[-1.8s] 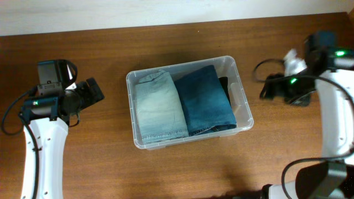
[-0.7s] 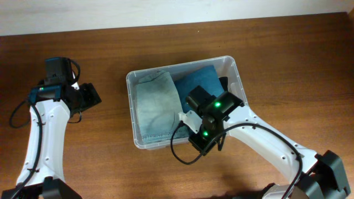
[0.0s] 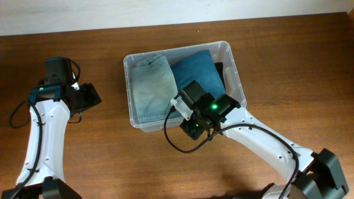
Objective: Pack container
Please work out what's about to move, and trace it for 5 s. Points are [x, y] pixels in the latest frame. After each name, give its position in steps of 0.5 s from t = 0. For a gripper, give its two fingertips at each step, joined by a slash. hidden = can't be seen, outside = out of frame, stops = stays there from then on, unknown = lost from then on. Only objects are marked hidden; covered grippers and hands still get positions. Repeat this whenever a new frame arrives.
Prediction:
robot's left gripper: [76, 108]/[95, 98] [72, 109]/[98, 96] [68, 97]/[96, 88] [72, 101]/[100, 93] [63, 122]/[96, 114] [60, 128]/[95, 120] [60, 128]/[95, 120] [61, 129]/[95, 121] stops
robot's right gripper: [189, 124]/[189, 124] [184, 115]/[192, 107] [231, 58]/[260, 51] [261, 68]/[291, 68] [263, 112]/[295, 111] [262, 120]/[295, 119] [260, 123]/[293, 120] [245, 119]/[276, 113] stops

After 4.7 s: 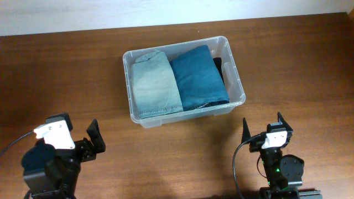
robot's left gripper: [61, 129]/[95, 121] [68, 138]/[102, 131] [81, 131]/[113, 129] [85, 129]/[117, 130] stops

